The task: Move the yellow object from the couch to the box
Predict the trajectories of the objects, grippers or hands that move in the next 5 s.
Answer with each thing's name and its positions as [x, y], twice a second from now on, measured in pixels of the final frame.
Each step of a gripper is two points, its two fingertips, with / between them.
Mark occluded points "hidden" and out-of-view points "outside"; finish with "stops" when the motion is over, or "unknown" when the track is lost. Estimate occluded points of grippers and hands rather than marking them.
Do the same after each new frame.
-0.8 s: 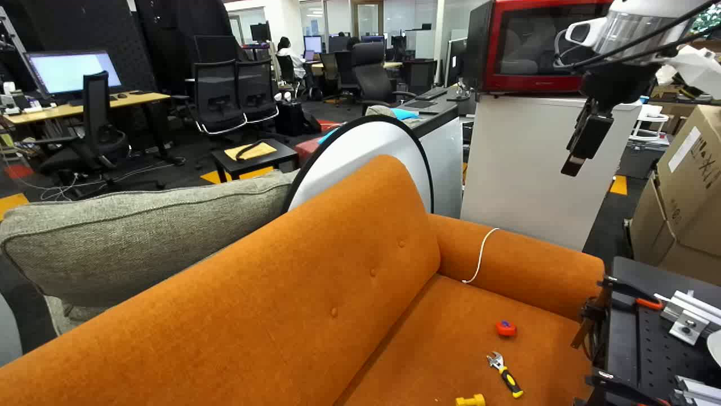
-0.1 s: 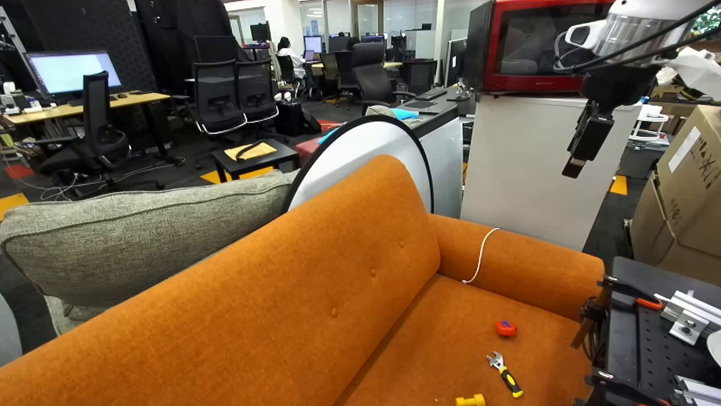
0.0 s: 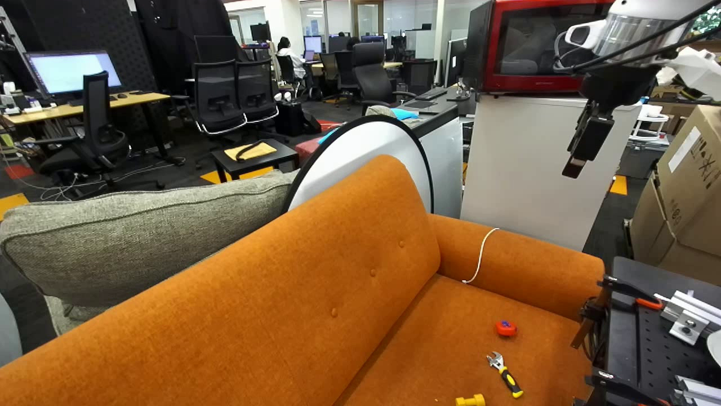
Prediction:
gripper: [571, 150]/[568, 173] [552, 190]/[559, 216] [520, 218]/[525, 247] [519, 217]/[525, 246] [504, 251]/[512, 285] [486, 286]/[495, 321] [488, 286]/[497, 321] [480, 329]/[487, 366] [473, 366]/[477, 402] [476, 376]/outside [469, 381]/outside

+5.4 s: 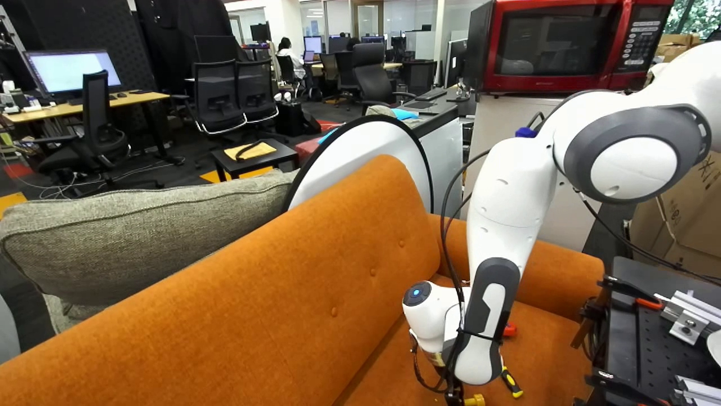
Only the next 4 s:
yellow toy bolt: [470, 401] [470, 401] [470, 401] [454, 401] [437, 400] [422, 399] hidden hidden hidden
gripper: [463, 376]/outside [464, 381]/outside [461, 387]/outside [463, 395]/[463, 405] [448, 387]/[447, 397] [403, 402]/outside outside outside outside

